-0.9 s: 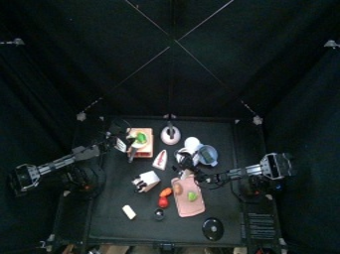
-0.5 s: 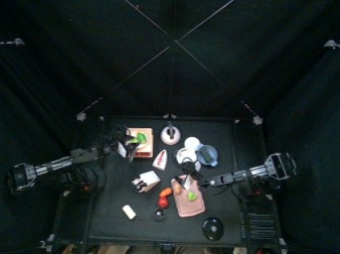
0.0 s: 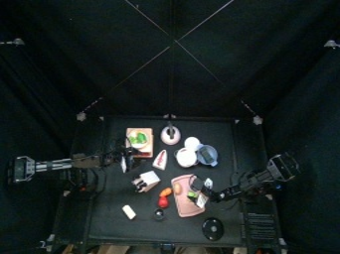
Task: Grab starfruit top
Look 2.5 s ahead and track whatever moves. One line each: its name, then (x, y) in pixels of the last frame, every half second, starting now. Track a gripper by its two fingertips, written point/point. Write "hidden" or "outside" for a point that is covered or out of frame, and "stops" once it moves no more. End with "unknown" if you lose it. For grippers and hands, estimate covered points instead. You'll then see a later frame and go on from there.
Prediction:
robot's right gripper: (188, 197)/(192, 186) (191, 200)/(196, 189) (189, 203)/(193, 191) stops

